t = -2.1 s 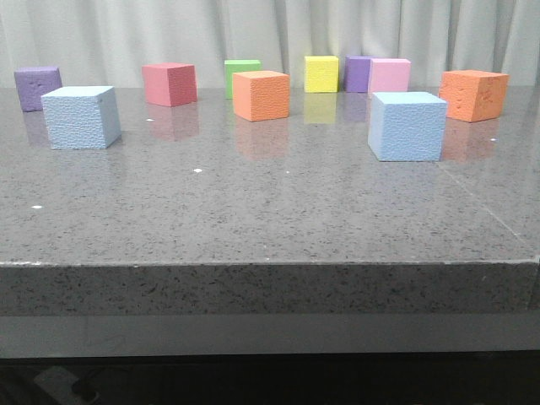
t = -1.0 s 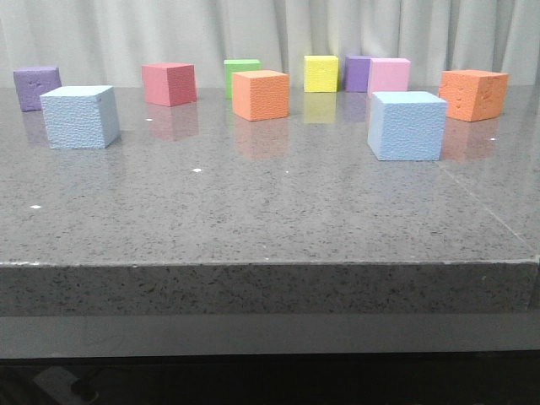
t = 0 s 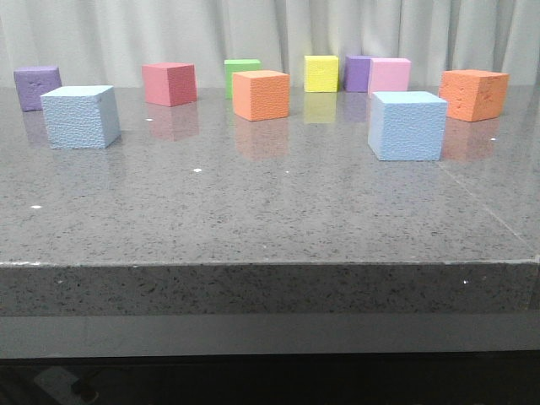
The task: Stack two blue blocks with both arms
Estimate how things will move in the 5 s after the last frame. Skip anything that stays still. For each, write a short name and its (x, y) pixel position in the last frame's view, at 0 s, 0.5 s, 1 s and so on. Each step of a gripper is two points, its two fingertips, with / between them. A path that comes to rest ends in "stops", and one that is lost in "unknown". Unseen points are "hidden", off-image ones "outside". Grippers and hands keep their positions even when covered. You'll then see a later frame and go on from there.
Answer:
light blue foam block: (408, 126) (408, 126) (408, 126) (408, 126) (408, 126) (408, 126) (408, 126) (407, 126) (393, 126) (313, 118) (299, 131)
robot's right gripper: outside outside outside outside outside (414, 11)/(482, 19) (374, 68)/(436, 72) (365, 127)/(424, 128) (362, 127)/(407, 127) (278, 119)/(325, 121) (256, 111)/(319, 116)

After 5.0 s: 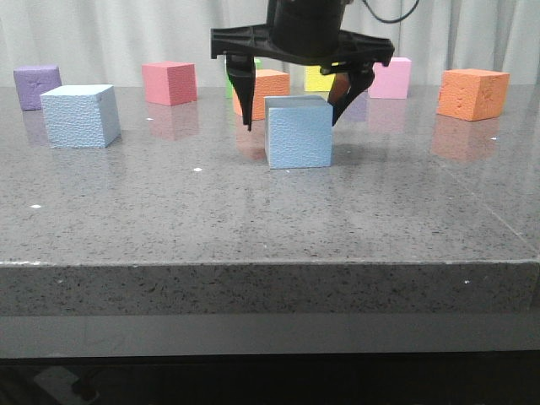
light blue foam block: (81, 116) (81, 116) (81, 116) (81, 116) (81, 116) (81, 116) (81, 116) (80, 112) (80, 107) (162, 43) (231, 37)
robot's left gripper: outside outside outside outside outside outside (18, 16)/(75, 21) (49, 81)/(104, 82) (64, 114)/(103, 114) (147, 29)/(175, 36) (280, 10)/(292, 30)
robot's right gripper: (257, 109)/(319, 114) outside outside outside stops

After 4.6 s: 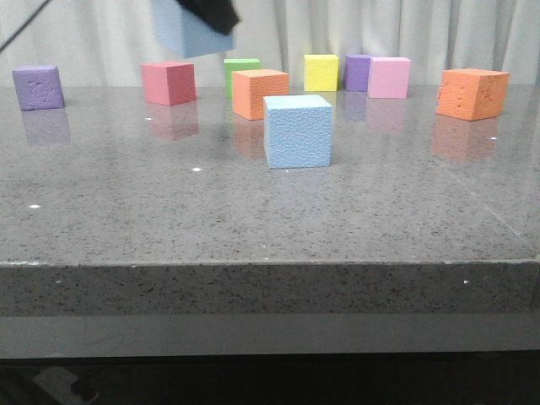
light blue foam block: (192, 20) (246, 43) (290, 61) (298, 62) (298, 63) (297, 67) stops
robot's left gripper: (196, 15)/(218, 25) (284, 27)/(295, 47) (292, 51)/(303, 71) (301, 52)/(310, 71) (300, 55)/(308, 75) (302, 50)/(312, 73) outside outside outside outside outside

